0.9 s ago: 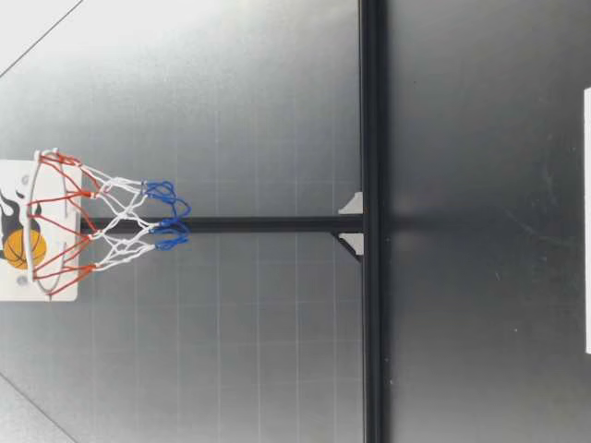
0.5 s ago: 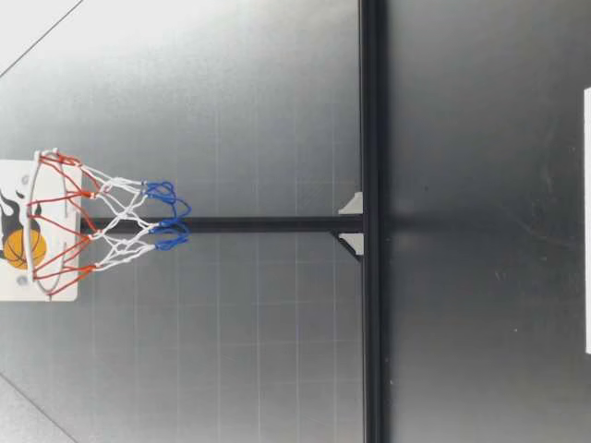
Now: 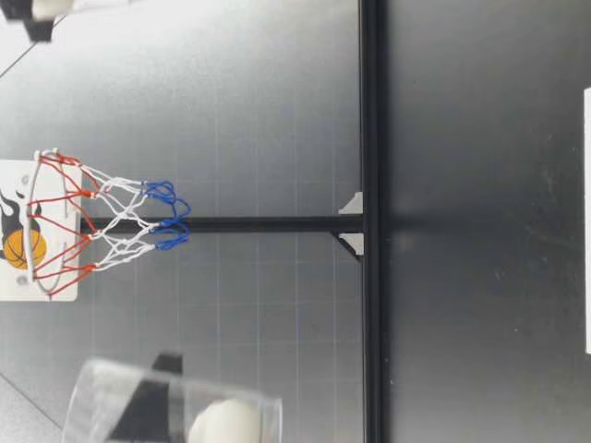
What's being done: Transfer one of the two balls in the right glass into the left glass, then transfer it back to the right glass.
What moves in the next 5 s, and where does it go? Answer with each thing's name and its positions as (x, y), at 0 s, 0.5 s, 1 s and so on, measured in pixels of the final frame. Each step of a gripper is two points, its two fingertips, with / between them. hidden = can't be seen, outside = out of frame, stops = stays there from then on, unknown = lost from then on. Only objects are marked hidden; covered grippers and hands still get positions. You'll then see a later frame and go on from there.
clear glass: (168, 426) (166, 334) (155, 254) (140, 197) (131, 176) (138, 171) (144, 169) (149, 167) (150, 178) (131, 227) (56, 210)
clear glass: (69, 3) (48, 57) (38, 108) (25, 142) (11, 148) (9, 148) (10, 148) (13, 139) (20, 97) hidden (92, 11)
white ball: (226, 434) (229, 338) (219, 254) (204, 192) (195, 168) (203, 163) (209, 162) (214, 164) (212, 176) (185, 226) (76, 206)
white ball: (97, 0) (67, 43) hidden hidden hidden hidden hidden hidden (32, 102) hidden (134, 2)
white ball with logo: (50, 2) (18, 54) (10, 112) (3, 151) (0, 152) (1, 149) (2, 148) (32, 160) (141, 205) (123, 245) (35, 209)
left gripper: (155, 380)/(170, 353) (157, 261)/(172, 258) (145, 171)/(160, 191) (128, 105)/(146, 142) (116, 83)/(137, 124) (123, 77)/(144, 120) (129, 75)/(149, 118) (134, 74)/(153, 118) (140, 89)/(150, 129) (143, 154)/(111, 178) (52, 138)/(24, 174)
right gripper: (16, 19)/(40, 42) (21, 126)/(32, 111) (28, 183)/(21, 166) (28, 221)/(11, 201) (20, 226)/(7, 205) (22, 226)/(10, 205) (26, 227)/(14, 205) (24, 216)/(13, 195) (0, 164)/(0, 148) outside (0, 42)/(59, 88)

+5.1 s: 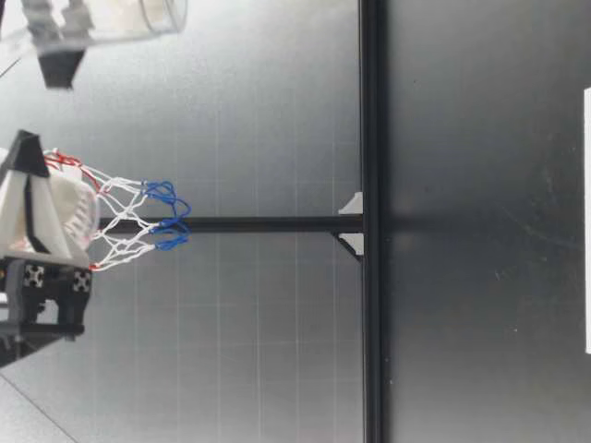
clear glass: (39, 203) (23, 196) (18, 188) (14, 180) (17, 184) (19, 188) (40, 199) (59, 258) (85, 361) (120, 436) hidden
clear glass: (92, 11) (106, 72) (109, 102) (113, 131) (111, 132) (110, 133) (109, 133) (121, 88) (102, 30) (102, 3) (102, 0)
white ball: (51, 198) (26, 189) hidden hidden hidden hidden (83, 221) (97, 264) (135, 362) hidden hidden
white ball: (134, 2) (163, 54) (173, 90) (183, 126) (180, 124) (177, 122) (177, 125) (191, 88) (157, 24) hidden hidden
white ball with logo: (14, 198) hidden hidden hidden hidden hidden (92, 135) (112, 112) (90, 40) hidden hidden
left gripper: (29, 131)/(5, 171) (0, 125)/(0, 168) (0, 120)/(0, 162) (0, 115)/(0, 157) (0, 117)/(0, 159) (0, 119)/(0, 161) (25, 126)/(11, 164) (47, 178)/(34, 212) (67, 285)/(74, 296) (96, 431)/(117, 402) outside
right gripper: (0, 42)/(59, 88) (28, 162)/(102, 179) (41, 194)/(110, 203) (54, 227)/(118, 226) (49, 229)/(115, 228) (44, 232)/(112, 229) (45, 231)/(113, 229) (69, 178)/(129, 188) (48, 82)/(98, 112) (39, 10)/(78, 51) (51, 0)/(88, 42)

